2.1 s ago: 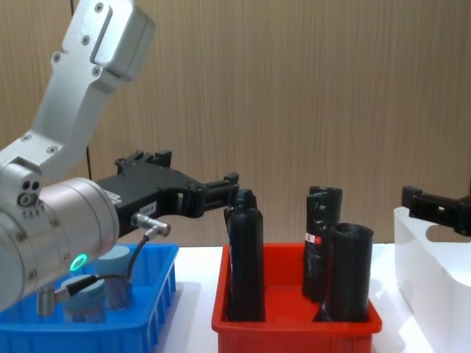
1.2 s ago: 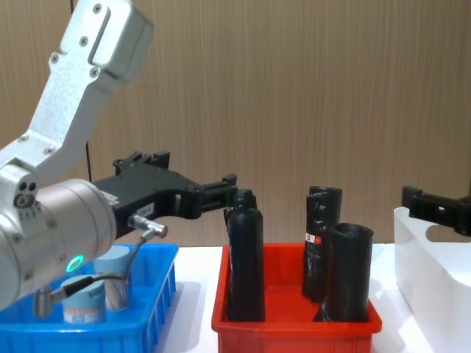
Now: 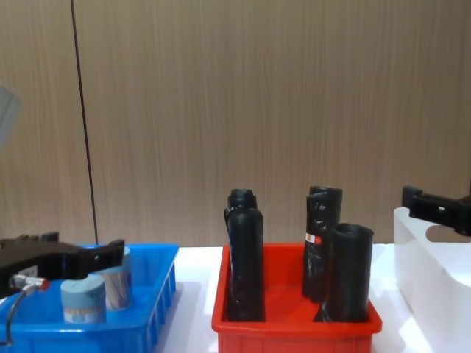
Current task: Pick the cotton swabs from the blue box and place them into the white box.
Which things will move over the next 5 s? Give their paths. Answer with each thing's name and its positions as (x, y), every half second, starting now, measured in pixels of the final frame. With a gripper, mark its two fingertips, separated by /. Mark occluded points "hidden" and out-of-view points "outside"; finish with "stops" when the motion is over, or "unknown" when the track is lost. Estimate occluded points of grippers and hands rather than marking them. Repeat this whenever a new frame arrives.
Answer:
cotton swab jar with blue lid: (84, 308) (84, 308) (84, 308) (84, 308) (86, 307) (89, 302) (99, 274) (120, 234) (152, 222) (187, 223) (223, 225)
left gripper: (118, 249)/(53, 240) (96, 270)/(31, 265) (98, 282)/(34, 277) (106, 289)/(44, 284) (110, 295)/(56, 289) (106, 289)/(76, 285) (114, 260)/(84, 253) (134, 220)/(104, 211) (162, 206)/(135, 196) (191, 205)/(168, 194) (220, 205)/(201, 195)

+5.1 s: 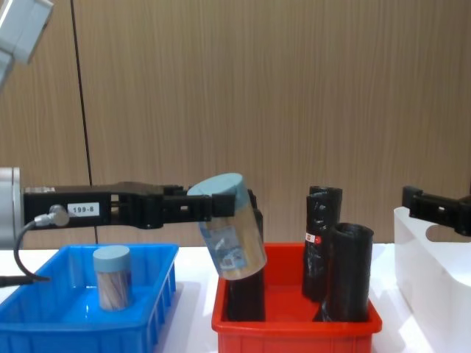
cotton swab jar with blue lid: (230, 226) (234, 225) (239, 225) (241, 224) (241, 224) (241, 224) (241, 224) (241, 224) (238, 225) (232, 226) (243, 219)
left gripper: (226, 205)/(208, 195) (230, 205)/(211, 194) (234, 204)/(215, 194) (237, 204)/(218, 193) (237, 204)/(218, 193) (237, 204)/(218, 193) (237, 204)/(218, 193) (237, 204)/(218, 193) (237, 204)/(218, 193) (238, 204)/(214, 193) (240, 205)/(209, 192)
right gripper: (408, 196)/(470, 188) (399, 195)/(459, 184) (389, 194)/(447, 180) (371, 199)/(424, 182) (332, 220)/(380, 199) (293, 239)/(339, 211) (257, 253)/(302, 221) (231, 260)/(279, 226) (221, 257)/(264, 227) (218, 251)/(253, 228) (229, 244)/(261, 221)

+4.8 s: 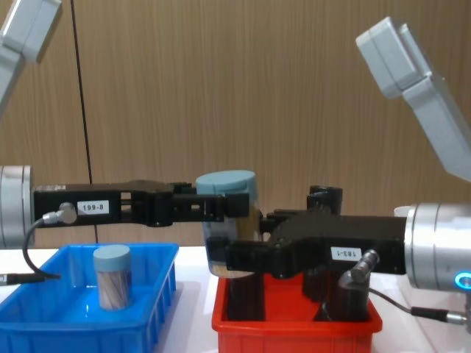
cotton swab jar with blue lid: (230, 224) (263, 213) (346, 182) (430, 152) hidden hidden hidden hidden hidden hidden hidden
left gripper: (240, 205)/(209, 192) (240, 205)/(208, 191) (240, 205)/(208, 191) (240, 205)/(208, 191) (240, 205)/(208, 192) (240, 206)/(208, 192) (240, 206)/(208, 192) (245, 213)/(208, 196) (252, 220)/(205, 198) (253, 217)/(199, 193) (248, 206)/(188, 182)
right gripper: (215, 249)/(247, 226) (249, 237)/(281, 215) (332, 204)/(360, 187) (415, 171)/(439, 160) (453, 169)/(470, 160) (460, 187)/(470, 177) (468, 206)/(470, 194) (459, 214)/(470, 203) (434, 214)/(470, 204) (416, 206)/(470, 197) (408, 196)/(470, 188)

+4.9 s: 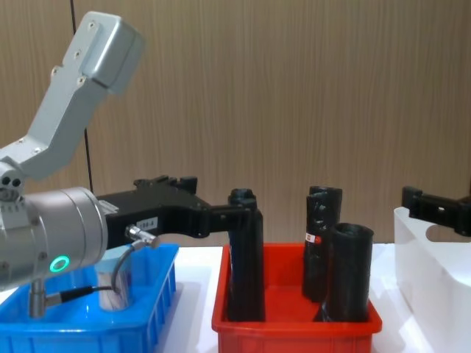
black garbage bag roll: (347, 283) (347, 283) (347, 283) (347, 283) (347, 283) (347, 283) (347, 283) (348, 267) (349, 247) (351, 228) (389, 156)
left gripper: (250, 210)/(191, 185) (241, 192)/(176, 168) (234, 181)/(166, 158) stops
right gripper: (408, 196)/(470, 188) (408, 196)/(470, 188) (408, 196)/(470, 188) (398, 206)/(461, 195) (378, 220)/(439, 207) (350, 236)/(407, 221) (332, 247)/(385, 232) (333, 230)/(379, 216) (340, 206)/(375, 194) (346, 181)/(372, 172) (388, 111)/(412, 104)

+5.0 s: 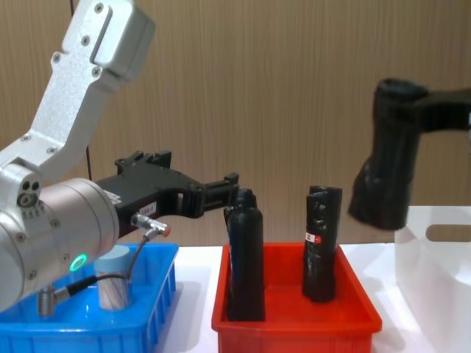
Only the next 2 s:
black garbage bag roll: (389, 156) (442, 135) (466, 180) (458, 223) (452, 257)
right gripper: (388, 111)/(412, 104) (438, 88)/(462, 85) (463, 140)/(470, 134) (464, 156)/(470, 149) (464, 170)/(470, 162)

